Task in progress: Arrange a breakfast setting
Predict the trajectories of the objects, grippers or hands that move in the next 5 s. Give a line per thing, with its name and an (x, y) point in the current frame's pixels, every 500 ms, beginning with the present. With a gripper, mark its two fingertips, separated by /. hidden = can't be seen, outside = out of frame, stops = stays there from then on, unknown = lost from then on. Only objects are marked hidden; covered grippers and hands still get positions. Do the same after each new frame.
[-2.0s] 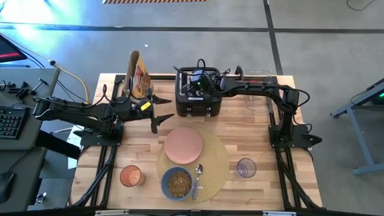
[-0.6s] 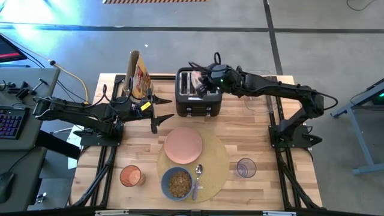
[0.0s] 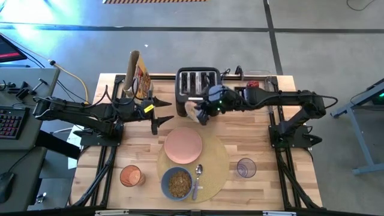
bagel half: (193, 111) (185, 131) (183, 140) (183, 140) (185, 136) (187, 135) (187, 134) (188, 132) stops
robot's left gripper: (172, 104)/(174, 115) (172, 106)/(174, 117) (172, 107)/(174, 118) (172, 107)/(174, 118) (171, 108)/(173, 118) (171, 108)/(173, 118) (171, 108)/(174, 118) (176, 116)/(178, 125) (181, 124)/(182, 134) (183, 126)/(184, 133) (183, 129)/(184, 131)
robot's right gripper: (195, 107)/(196, 106) (184, 130)/(184, 130) (180, 140)/(180, 140) (182, 138)/(182, 138) (185, 135)/(185, 135) (189, 137)/(189, 136) (191, 135)/(191, 134) (192, 126)/(192, 126) (189, 127)/(189, 126) stops

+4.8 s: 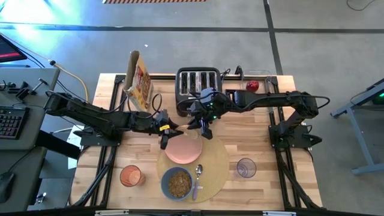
bagel half: (188, 131) (188, 130) (183, 137) (180, 141) (178, 143) (177, 145) (177, 146) (178, 147) stops
robot's left gripper: (183, 128)/(184, 131) (183, 128)/(184, 130) (179, 136)/(179, 137) (174, 142)/(175, 143) (172, 142)/(173, 143) (174, 143)/(175, 144) (173, 141)/(175, 143) (173, 140)/(175, 142) (171, 140)/(174, 143) (179, 142)/(180, 145) (176, 134)/(176, 138)
robot's right gripper: (188, 129)/(188, 128) (188, 129)/(188, 125) (192, 128)/(192, 122) (197, 130)/(197, 124) (200, 137)/(200, 131) (201, 137)/(201, 131) (202, 138)/(202, 131) (203, 138)/(202, 132) (204, 138)/(203, 132) (207, 135)/(208, 129) (211, 132)/(212, 126)

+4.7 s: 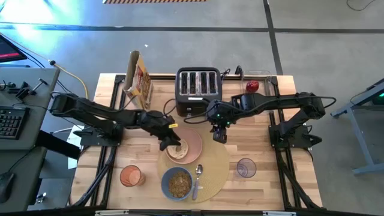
robot's left gripper: (181, 141)/(181, 145) (173, 129)/(173, 135) (172, 123)/(172, 129) stops
robot's right gripper: (211, 132)/(212, 126) (212, 128)/(214, 122) (220, 119)/(224, 114) (232, 113)/(238, 108) (235, 101)/(241, 97) (240, 87)/(246, 83) (250, 77)/(256, 74) (250, 80)/(259, 77) (249, 84)/(258, 82) (248, 85)/(257, 84) (247, 86)/(256, 86)

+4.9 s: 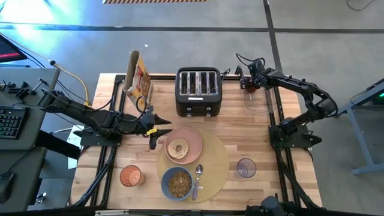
red apple: (251, 86) (252, 86) (252, 86) (252, 87) (248, 93) (236, 105) (217, 119) (201, 130) (193, 134) stops
robot's right gripper: (247, 86)/(256, 85) (249, 87)/(257, 87) (250, 88)/(257, 87) (252, 88)/(259, 87) (250, 91)/(257, 90) (235, 105)/(241, 101) (217, 121)/(221, 116) (201, 133)/(204, 127) (192, 138)/(196, 132) stops

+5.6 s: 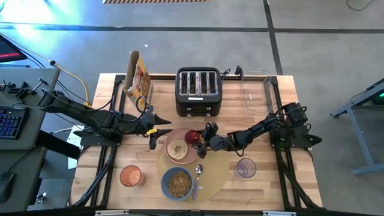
robot's right gripper: (191, 141)/(196, 133) (191, 142)/(196, 133) (191, 145)/(196, 136) (192, 146)/(197, 137) (192, 143)/(197, 135) (195, 140)/(200, 130) (207, 132)/(208, 120) (231, 125)/(232, 114) (241, 126)/(241, 115) stops

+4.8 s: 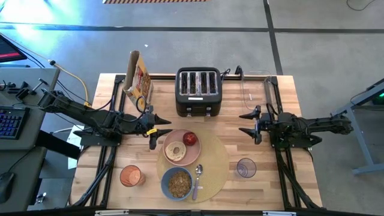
robot's left gripper: (172, 123)/(172, 130) (161, 122)/(162, 128) (154, 121)/(154, 126) (148, 111)/(149, 116) (148, 108)/(149, 113) (148, 108)/(150, 112) (149, 106)/(150, 111) (149, 106)/(150, 111) (149, 106)/(150, 111) (152, 118)/(152, 124) (152, 119)/(152, 125)
robot's right gripper: (239, 128)/(239, 117) (239, 128)/(239, 117) (239, 128)/(239, 117) (238, 124)/(239, 113) (238, 117)/(241, 108) stops

